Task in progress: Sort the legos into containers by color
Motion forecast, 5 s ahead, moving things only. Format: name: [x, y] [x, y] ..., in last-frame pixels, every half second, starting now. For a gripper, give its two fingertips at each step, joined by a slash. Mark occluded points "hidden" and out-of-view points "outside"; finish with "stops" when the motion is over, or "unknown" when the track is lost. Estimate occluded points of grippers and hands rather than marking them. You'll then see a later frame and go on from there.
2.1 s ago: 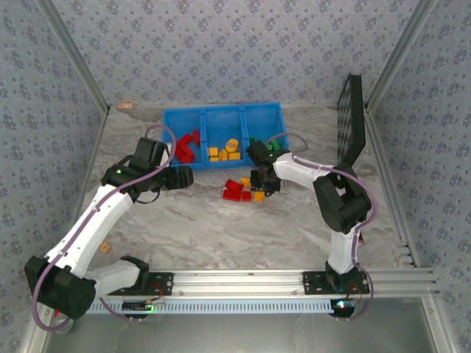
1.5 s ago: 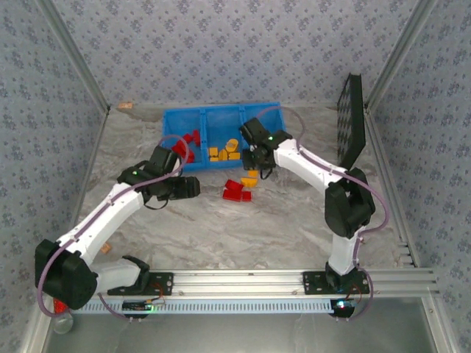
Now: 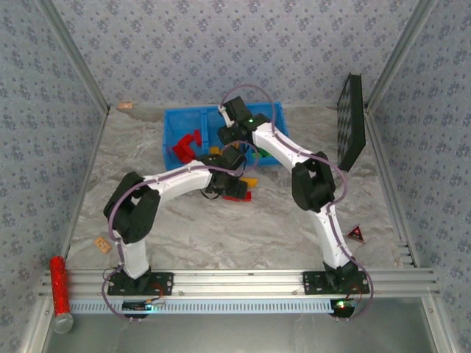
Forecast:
long red lego: [232, 196] [231, 198] [231, 199] hidden hidden hidden hidden hidden [193, 150] stops
robot's left gripper: [219, 190]/[240, 194] [219, 195]/[239, 199] [221, 198]/[238, 201] [222, 202]/[229, 203] [205, 178]/[211, 179] [177, 140]/[183, 140] [183, 144]/[188, 143] [180, 146]/[190, 145] [179, 146]/[190, 145] stops
robot's right gripper: [225, 135]/[238, 129] [234, 126]/[248, 121] [245, 123]/[260, 119] [250, 125]/[265, 121] [261, 146]/[277, 144] [247, 183]/[263, 182] [242, 179]/[256, 174] [246, 179]/[257, 172] [245, 179]/[254, 173] [244, 181]/[252, 174] [244, 188]/[254, 182]

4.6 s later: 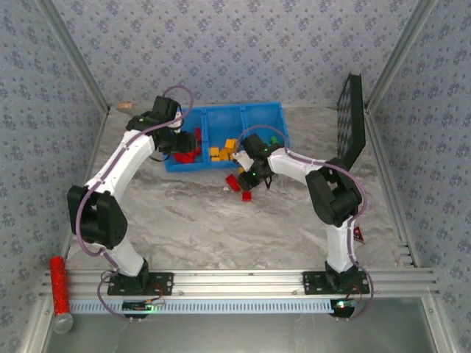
curved yellow lego: [244, 174] [244, 174] [244, 176] [244, 177] [244, 179] [248, 179] hidden hidden [230, 140] stops
robot's left gripper: [178, 149]/[191, 147] [177, 149]/[190, 147] [178, 155]/[191, 153] [178, 156]/[192, 153] [182, 159]/[196, 156] [199, 176]/[213, 175] [219, 188]/[233, 185] [221, 187]/[236, 183] [224, 185]/[239, 181] stops
robot's right gripper: [244, 185]/[253, 179] [244, 188]/[254, 181] [240, 177]/[254, 172] [237, 177]/[247, 173] [241, 176]/[246, 175] [244, 171]/[248, 170] [234, 139]/[238, 138] [225, 140]/[234, 136] [231, 131]/[244, 125] [248, 136]/[262, 131] [263, 155]/[278, 152]

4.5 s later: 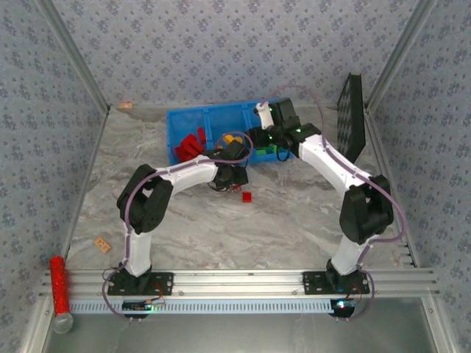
medium red lego: [235, 183] hidden hidden hidden hidden hidden [191, 150] stops
robot's left gripper: [226, 184]/[242, 180] [226, 186]/[240, 182] [226, 186]/[233, 185] [214, 189]/[221, 189] [194, 168]/[202, 167] [183, 142]/[190, 140] [190, 146]/[196, 144] [186, 147]/[200, 144] [179, 126]/[196, 122] [151, 147]/[170, 141] [145, 181]/[163, 173]
robot's right gripper: [248, 137]/[263, 132] [263, 156]/[278, 152] [270, 175]/[285, 174] [267, 192]/[283, 191] [257, 202]/[274, 201] [247, 201]/[265, 200] [239, 195]/[257, 194] [241, 198]/[254, 197] [242, 197]/[250, 196] [234, 179]/[241, 178] [203, 143]/[209, 140]

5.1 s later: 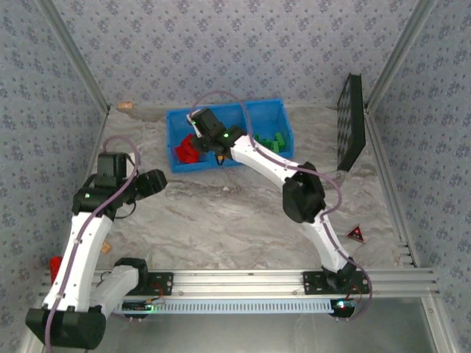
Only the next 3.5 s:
robot's left gripper: [145, 187]/[162, 179] [143, 198]/[161, 190] [134, 194]/[158, 184] [117, 170]/[144, 159] [127, 180]/[153, 177] [135, 172]/[159, 170] stops
robot's right gripper: [198, 140]/[204, 137] [188, 142]/[196, 137] [190, 146]/[204, 134] [256, 163]/[282, 153] [311, 178]/[340, 181] [319, 177]/[346, 184] [311, 172]/[337, 172] [314, 168]/[339, 168]

